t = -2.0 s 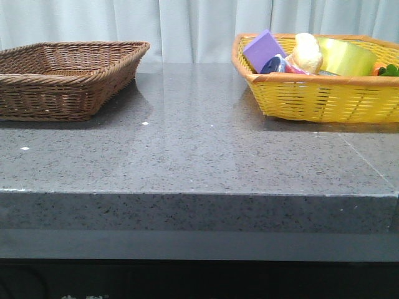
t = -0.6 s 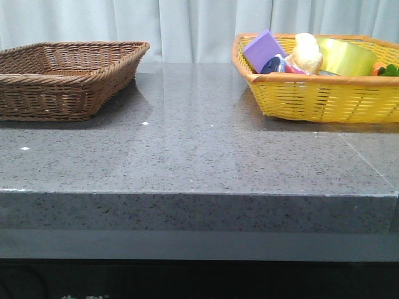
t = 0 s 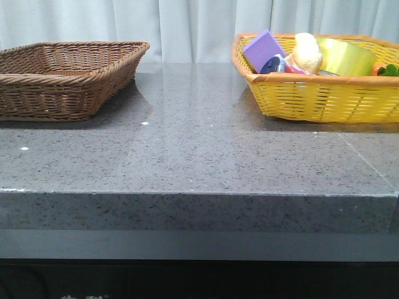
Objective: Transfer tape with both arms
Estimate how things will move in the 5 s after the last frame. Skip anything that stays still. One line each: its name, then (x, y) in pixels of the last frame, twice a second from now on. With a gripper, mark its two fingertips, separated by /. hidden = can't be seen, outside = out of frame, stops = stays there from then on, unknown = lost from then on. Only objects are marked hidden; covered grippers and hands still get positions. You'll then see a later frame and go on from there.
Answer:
yellow tape roll: (345, 59) (345, 59) (345, 59) (345, 59) (345, 59) (345, 59) (343, 59) (353, 18) hidden (181, 52) (173, 111)
pale bread roll: (306, 55) (306, 55) (306, 55) (306, 55) (306, 55) (306, 55) (305, 55) (308, 56) (319, 66) (322, 68) (322, 69)
robot's right gripper: outside outside outside outside outside/(348, 7) (301, 27)/(331, 41) (311, 35)/(321, 40) outside outside (146, 12)/(162, 16) (133, 90)/(149, 90)

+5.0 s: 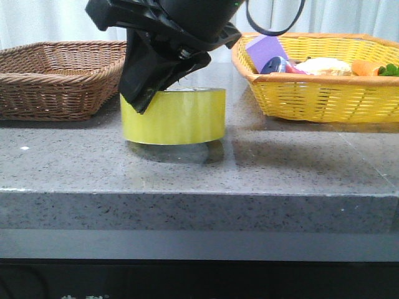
yellow tape roll: (173, 116) (165, 126) (165, 126) (165, 126) (165, 126) (165, 126) (165, 126) (165, 126) (170, 124) (180, 118) (102, 52)
robot's left gripper: outside outside outside outside outside outside outside/(40, 34) (86, 100)/(131, 88) (112, 117)/(148, 109) (134, 111)/(148, 108) outside
robot's right gripper: (133, 90)/(149, 90) (123, 66)/(154, 69) outside outside outside stops

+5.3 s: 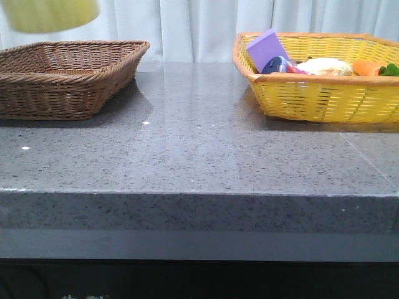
yellow tape roll: (50, 9) (42, 66) (42, 73) (41, 77) stops
robot's left gripper: outside (5, 59)/(20, 57) outside outside stops

